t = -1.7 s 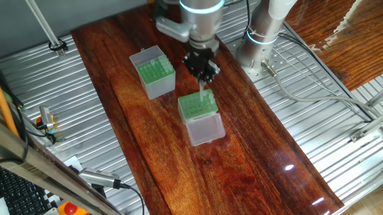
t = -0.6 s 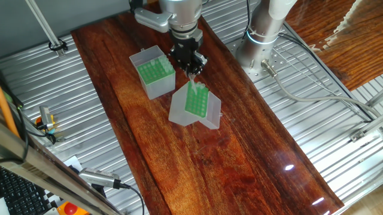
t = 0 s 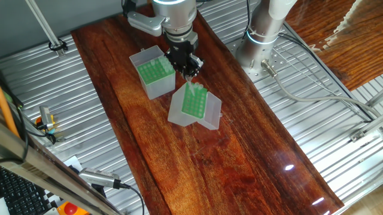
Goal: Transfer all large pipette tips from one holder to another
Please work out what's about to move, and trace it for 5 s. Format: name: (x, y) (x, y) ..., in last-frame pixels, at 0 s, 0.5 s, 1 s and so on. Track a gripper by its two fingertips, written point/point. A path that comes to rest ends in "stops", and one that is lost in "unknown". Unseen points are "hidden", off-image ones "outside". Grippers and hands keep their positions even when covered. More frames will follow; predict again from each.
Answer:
large clear pipette tip: (191, 86) (190, 89) (192, 88) (194, 87) (202, 93) (199, 91) (190, 85) (191, 85) (172, 69) (170, 67) (159, 54)
gripper: (189, 78)/(186, 77) (187, 80)/(185, 79) (190, 79)/(187, 77) (193, 79)/(191, 78) (200, 84)/(198, 83) (196, 82)/(193, 81) (188, 77)/(185, 76) (188, 76)/(186, 75) (171, 61)/(168, 60) (170, 58)/(167, 57) (154, 44)/(152, 43)

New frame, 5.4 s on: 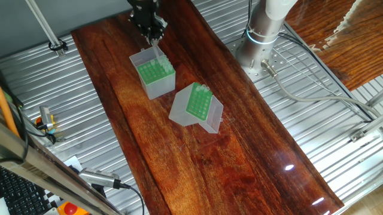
large clear pipette tip: (157, 53) (156, 53) (155, 53) (156, 54) (157, 55) (159, 63) (160, 70) stops
gripper: (155, 43)/(152, 43) (150, 44)/(148, 43) (152, 43)/(150, 42) (154, 44)/(151, 43) (157, 46)/(154, 45) (157, 48)/(154, 47) (162, 49)/(150, 45) (171, 61)/(157, 55) (173, 64)/(160, 58) (181, 74)/(171, 70) (186, 80)/(176, 76)

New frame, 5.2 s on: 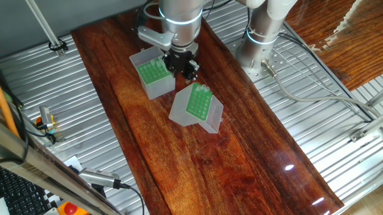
translucent pipette tip box with green rack: (196, 108) (196, 108) (196, 108) (196, 108) (196, 108) (196, 109) (196, 109) (195, 110) (196, 112) (197, 115) (197, 116)
large clear pipette tip: (195, 91) (195, 91) (195, 91) (195, 91) (195, 91) (193, 91) (191, 92) (188, 93) (188, 95) (188, 97) (188, 98)
gripper: (187, 82)/(177, 78) (193, 93)/(184, 89) (197, 96)/(187, 92) (200, 92)/(190, 89) (202, 89)/(192, 85) (201, 89)/(192, 86) (194, 89)/(191, 88) (193, 89)/(190, 88) (191, 91)/(189, 89) (189, 93)/(186, 92) (189, 93)/(187, 92)

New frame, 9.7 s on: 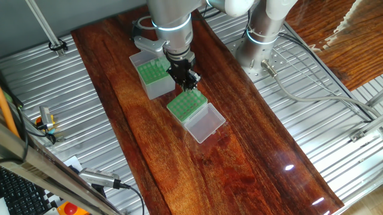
large clear pipette tip: (190, 97) (190, 97) (190, 98) (190, 98) (189, 98) (189, 98) (189, 97) (189, 96) (189, 94) (189, 91) (188, 89)
gripper: (189, 91)/(186, 90) (189, 90)/(187, 89) (189, 91)/(186, 90) (189, 91)/(186, 90) (188, 90)/(186, 89) (188, 90)/(186, 89) (189, 89)/(186, 88) (188, 90)/(186, 88) (188, 85)/(186, 83) (189, 80)/(186, 79) (188, 81)/(186, 80)

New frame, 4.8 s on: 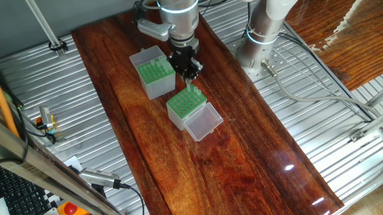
large clear pipette tip: (189, 90) (188, 88) (187, 86) (188, 83) (188, 83) (189, 80) (189, 72) (189, 69) (189, 68) (182, 64) (182, 64)
gripper: (189, 81)/(186, 80) (189, 81)/(186, 80) (186, 76)/(183, 75) (187, 73)/(184, 71) (187, 73)/(184, 72) (188, 70)/(185, 69) (190, 61)/(187, 60) (189, 59)/(187, 58) (189, 59)/(186, 58) (182, 54)/(179, 53) (182, 54)/(179, 53)

